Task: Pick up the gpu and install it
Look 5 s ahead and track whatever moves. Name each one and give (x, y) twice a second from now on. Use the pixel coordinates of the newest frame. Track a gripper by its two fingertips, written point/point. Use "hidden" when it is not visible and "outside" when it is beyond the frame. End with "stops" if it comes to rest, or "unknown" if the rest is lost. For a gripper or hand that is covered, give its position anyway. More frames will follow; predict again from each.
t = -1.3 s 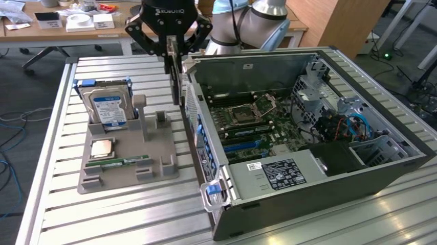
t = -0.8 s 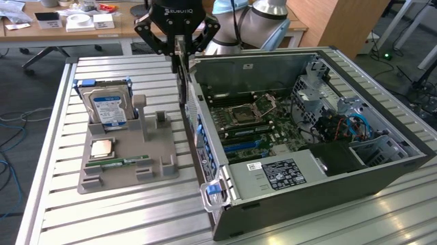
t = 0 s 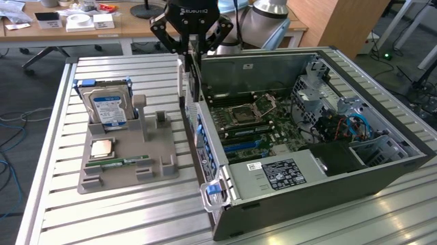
graphics card with black fan: (195, 69) (204, 69) (213, 68) (222, 67) (231, 66) (241, 65) (249, 64) (256, 63) (262, 62) (268, 62) (274, 61)
gripper: (196, 68)/(187, 69) (204, 67)/(196, 68) (213, 66)/(205, 67) (222, 65)/(214, 66) (231, 64)/(223, 65) (240, 63)/(232, 64) (248, 62)/(240, 63) (255, 61)/(248, 62) (262, 61)/(255, 61) (268, 60)/(261, 60) (275, 59)/(268, 60)

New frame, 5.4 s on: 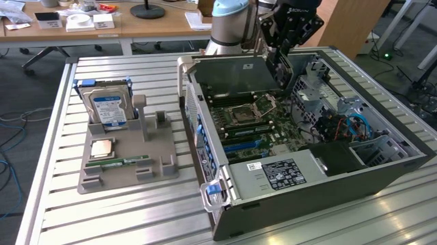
graphics card with black fan: (279, 61) (283, 60) (288, 59) (292, 58) (297, 58) (302, 57) (305, 57) (307, 56) (308, 56) (311, 56) (313, 57)
gripper: (280, 59)/(273, 59) (284, 58)/(277, 59) (289, 58)/(283, 58) (294, 57)/(288, 58) (300, 57)/(294, 57) (305, 56)/(299, 57) (310, 56)/(303, 56) (311, 56)/(305, 56) (312, 56)/(306, 56) (315, 56)/(309, 56) (318, 56)/(311, 56)

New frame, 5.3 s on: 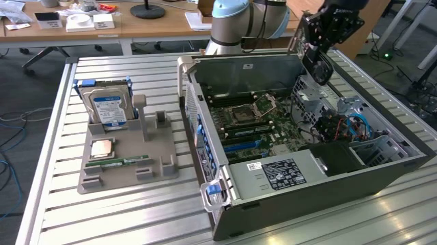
graphics card with black fan: (314, 57) (315, 59) (316, 59) (317, 60) (317, 61) (316, 62) (316, 62) (316, 63) stops
gripper: (318, 56)/(312, 56) (320, 57)/(314, 58) (322, 59)/(316, 59) (322, 59)/(316, 59) (321, 60)/(315, 60) (321, 61)/(315, 61) (321, 61)/(314, 62) (321, 61)/(314, 62) (322, 62)/(315, 63) stops

